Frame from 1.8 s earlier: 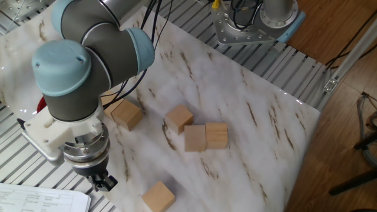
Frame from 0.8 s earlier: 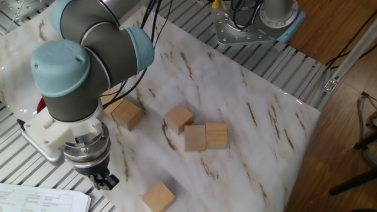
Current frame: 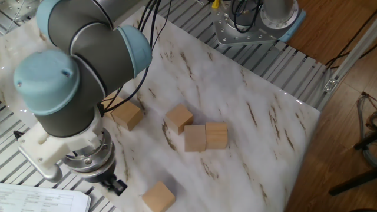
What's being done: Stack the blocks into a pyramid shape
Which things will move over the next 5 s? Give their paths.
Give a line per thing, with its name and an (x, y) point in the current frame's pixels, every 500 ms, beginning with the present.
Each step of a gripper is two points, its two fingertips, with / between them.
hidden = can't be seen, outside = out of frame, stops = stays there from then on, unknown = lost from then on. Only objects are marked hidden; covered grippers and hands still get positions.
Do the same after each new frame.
gripper: (113, 188)/(113, 188) (122, 183)/(121, 183) (127, 189)/(126, 188) (132, 196)/(131, 196) (131, 207)/(130, 207) (131, 200)/(131, 199) (136, 193)/(135, 192) (139, 188)/(138, 187) (143, 187)/(142, 187) (147, 191)/(147, 191) (151, 199)/(151, 199)

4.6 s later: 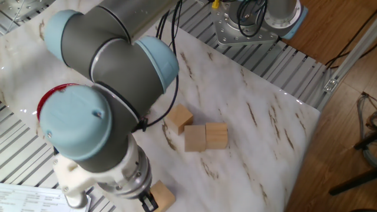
gripper: (148, 193)/(148, 193) (152, 200)/(151, 199) (152, 199)/(152, 199) (153, 196)/(153, 196) (154, 194)/(154, 193) (157, 192)/(156, 192) (158, 191)/(157, 191) (157, 192)/(157, 192) (157, 192)/(157, 191) (156, 194)/(149, 183) (166, 196)/(142, 171)

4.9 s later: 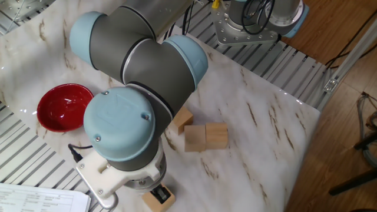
gripper: (160, 194)/(144, 175) (166, 198)/(139, 174) (162, 197)/(135, 175) (167, 202)/(141, 178) (167, 206)/(145, 183) (166, 207)/(146, 184) (166, 208)/(146, 186) (166, 208)/(146, 186) (167, 210)/(147, 188) (162, 209)/(149, 195) (162, 210)/(151, 197)

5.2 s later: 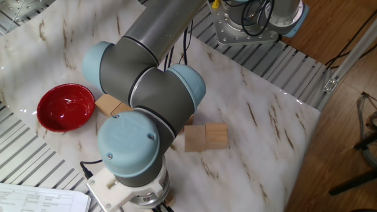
wooden cube: (158, 197) (156, 199) (153, 200) (148, 200) (143, 201) hidden hidden hidden hidden hidden hidden
gripper: (161, 209)/(151, 196) (156, 203)/(155, 202) (152, 205)/(152, 205) (142, 208)/(142, 208) (141, 208)/(141, 208) outside outside outside outside outside (115, 203)/(114, 203)

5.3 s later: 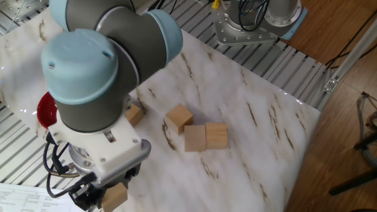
wooden cube: (113, 196) (118, 192) (122, 188) (127, 181) (137, 162) hidden hidden (123, 163) (123, 162) (124, 158) (124, 156)
gripper: (114, 196)/(114, 196) (114, 192)/(113, 193) (118, 188)/(118, 188) (128, 182)/(128, 182) (142, 162)/(141, 162) (132, 153)/(132, 153) (125, 158)/(125, 158) (125, 162)/(125, 162) (125, 162)/(125, 162) (125, 155)/(125, 156) (125, 154)/(125, 155)

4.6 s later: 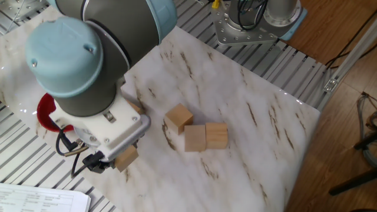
wooden cube: (124, 157) (124, 156) (124, 157) (125, 159) (128, 161) (129, 162) (130, 163) (130, 162) (129, 158) (134, 150) (138, 144)
gripper: (125, 155)/(125, 155) (125, 154)/(125, 155) (125, 155)/(125, 156) (126, 157)/(126, 157) (129, 159)/(129, 160) (130, 161)/(130, 161) (131, 161)/(131, 162) (131, 161)/(131, 161) (130, 157)/(130, 157) (133, 151)/(133, 151) (138, 144)/(138, 144)

